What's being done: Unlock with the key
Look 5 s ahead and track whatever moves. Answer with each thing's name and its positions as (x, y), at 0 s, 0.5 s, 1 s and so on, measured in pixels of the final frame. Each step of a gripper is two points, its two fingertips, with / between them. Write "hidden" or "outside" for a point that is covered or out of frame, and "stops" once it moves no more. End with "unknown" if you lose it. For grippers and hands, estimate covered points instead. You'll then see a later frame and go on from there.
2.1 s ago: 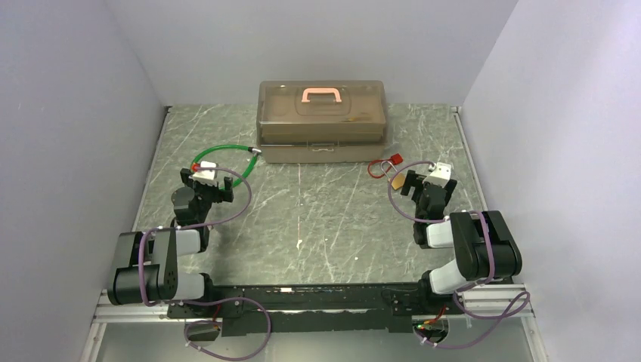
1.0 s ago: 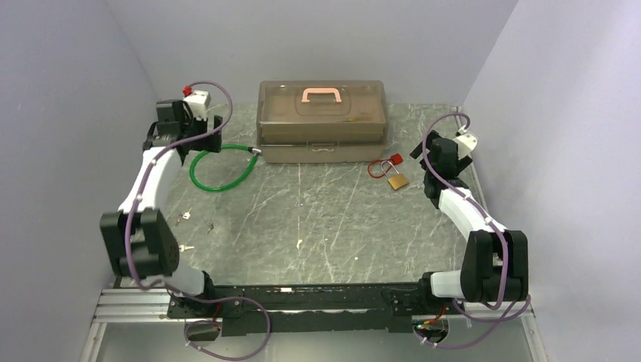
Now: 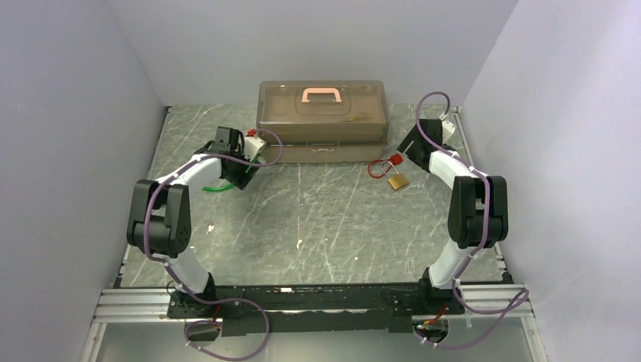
green cable lock: (224, 168) (224, 168) (247, 181) (269, 193) (288, 204) stops
red cable padlock: (385, 166) (385, 166) (385, 166) (385, 166) (385, 166) (384, 169) (384, 183) (352, 191) (350, 191) (350, 191) (338, 186)
brass padlock: (396, 178) (396, 178) (396, 178) (396, 178) (396, 178) (395, 180) (391, 188) (387, 197) (384, 198) hidden hidden
robot's left gripper: (228, 171)/(244, 184) (236, 181)/(242, 187) (251, 196)/(253, 199) (283, 224)/(283, 226) (297, 202)/(300, 229) (288, 191)/(291, 221) (245, 188)/(255, 217) (233, 198)/(246, 224) (218, 195)/(234, 217) (193, 203)/(212, 223) (168, 217)/(188, 236)
robot's right gripper: (405, 150)/(423, 163) (405, 148)/(422, 161) (401, 158)/(415, 171) (398, 156)/(412, 169) (396, 148)/(410, 160) (391, 153)/(402, 161) (389, 172)/(397, 178) (354, 178)/(364, 183) (359, 185)/(378, 191) (365, 195)/(375, 198) (341, 187)/(352, 189)

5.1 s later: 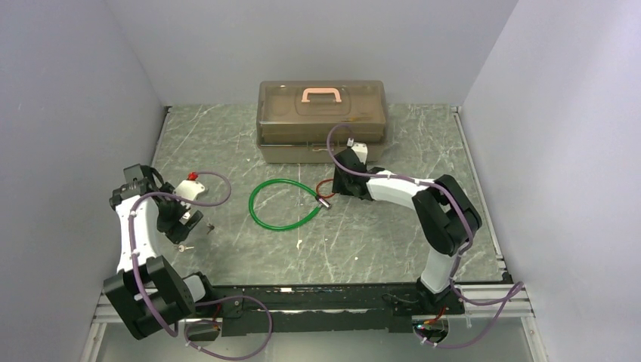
silver keys on ring: (185, 247) (185, 247) (185, 247) (217, 240) (241, 248) stops
black-headed keys: (210, 228) (210, 228) (210, 228) hidden hidden hidden (210, 228) (210, 228) hidden hidden (281, 251)
robot's left gripper: (165, 219)/(185, 238) (163, 226)/(178, 247) (184, 235)/(187, 244) (224, 238)/(224, 238) (283, 247)/(282, 248) (277, 211)/(278, 231) (199, 199)/(206, 220) (207, 207)/(208, 223) (226, 218)/(225, 228) (260, 239)/(258, 248) (298, 217)/(294, 242)
robot's right gripper: (337, 187)/(350, 189) (338, 174)/(351, 175) (343, 176)/(353, 177) (349, 177)/(357, 178) (359, 172)/(367, 173) (361, 172)/(372, 174) (355, 171)/(366, 173) (352, 172)/(363, 174) (353, 172)/(363, 174) (357, 170)/(366, 172) (364, 172)/(374, 173)

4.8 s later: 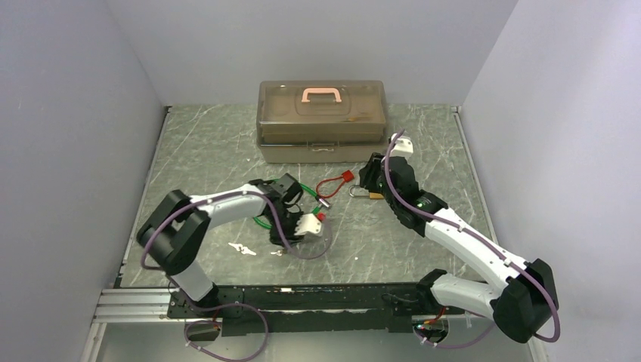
silver keys on ring: (241, 248) (239, 247) (238, 247) hidden hidden hidden hidden hidden hidden (330, 239) (330, 239)
robot's left gripper: (290, 238)/(288, 248) (244, 176)/(251, 205) (158, 217)/(179, 229) (166, 240)/(187, 251) (170, 247)/(188, 258) (185, 245)/(196, 257) (205, 241)/(211, 252) (252, 243)/(253, 247) (252, 207)/(260, 230) (222, 204)/(240, 221) (158, 211)/(184, 218)
robot's right gripper: (361, 171)/(371, 172) (343, 177)/(354, 177) (248, 241)/(257, 228) (232, 253)/(240, 238) (238, 247)/(239, 245) (269, 241)/(270, 241) (306, 236)/(306, 236) (331, 230)/(332, 229) (327, 226)/(335, 221) (310, 217)/(318, 212) (300, 214)/(307, 210)

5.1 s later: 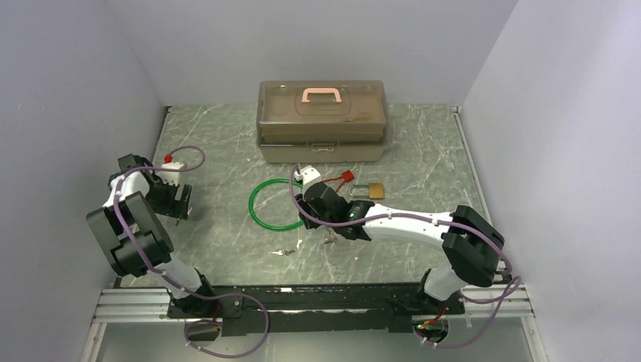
small silver keys on ring: (183, 216) (185, 216) (204, 218) hidden hidden (317, 237) (318, 237) (317, 237) hidden hidden (303, 238)
robot's left gripper: (164, 212)/(186, 218) (184, 216)/(189, 217) (206, 218)/(209, 220) (247, 230)/(249, 233) (280, 252)/(281, 255) (316, 235)/(316, 238) (297, 215)/(299, 227) (253, 209)/(262, 220) (240, 204)/(251, 218) (236, 200)/(248, 217) (237, 199)/(249, 216)
robot's right gripper: (301, 215)/(307, 211) (302, 213)/(306, 211) (310, 215)/(312, 214) (333, 213)/(335, 212) (353, 205)/(355, 205) (360, 203)/(362, 203) (349, 212)/(353, 211) (313, 227)/(321, 221) (312, 236)/(320, 229) (314, 238)/(319, 233) (317, 234)/(318, 234)

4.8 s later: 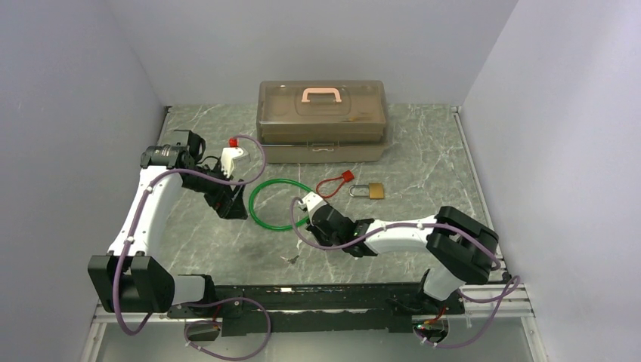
small silver keys on ring: (303, 240) (302, 233) (301, 226) (299, 219) (296, 214) (296, 213) hidden (278, 210) (285, 212) (287, 210) (295, 214)
robot's left gripper: (235, 199)/(247, 216) (263, 210)/(269, 230) (284, 198)/(281, 226) (298, 205)/(291, 229) (294, 215)/(293, 222) (292, 217)/(292, 217) (279, 211)/(279, 211) (275, 201)/(275, 201) (281, 186)/(281, 186) (285, 185)/(285, 185) (289, 185)/(283, 186)
robot's right gripper: (316, 234)/(316, 234) (314, 227)/(314, 227) (308, 216)/(309, 216) (302, 214)/(302, 214) (301, 210)/(301, 210) (300, 209)/(300, 209) (297, 214)/(303, 205) (293, 200)/(297, 191) (290, 208)/(290, 198) (288, 205)/(288, 202) (295, 211)/(295, 210)

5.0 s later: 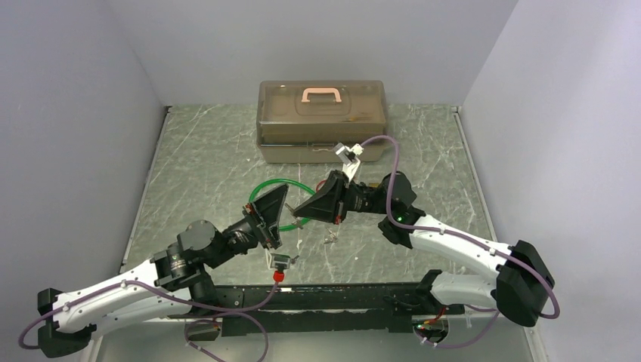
green cable lock: (288, 204) (288, 204) (288, 204) (288, 204) (288, 204) (286, 206) (284, 207) (284, 208) (284, 208) (284, 209) (280, 214)
small silver keys on ring: (293, 214) (321, 209) (342, 206) (342, 205) (343, 205) (343, 205) (343, 205) (347, 204) (350, 203) (352, 201) (353, 198)
robot's left gripper: (289, 185)/(284, 187) (273, 177)/(266, 208) (261, 206)/(259, 233) (262, 204)/(261, 230) (266, 209)/(262, 229) (251, 226)/(249, 238) (255, 201)/(253, 229) (297, 176)/(292, 201) (310, 183)/(300, 205) (308, 194)/(303, 203) (304, 200)/(304, 200)
robot's right gripper: (294, 210)/(294, 210) (330, 198)/(330, 198) (344, 198)/(344, 198) (345, 196)/(345, 196) (345, 196)/(345, 196) (344, 197)/(345, 197) (345, 197)/(346, 197) (349, 196)/(349, 196) (352, 196)/(352, 196) (354, 192)/(355, 192) (356, 191)/(356, 191)

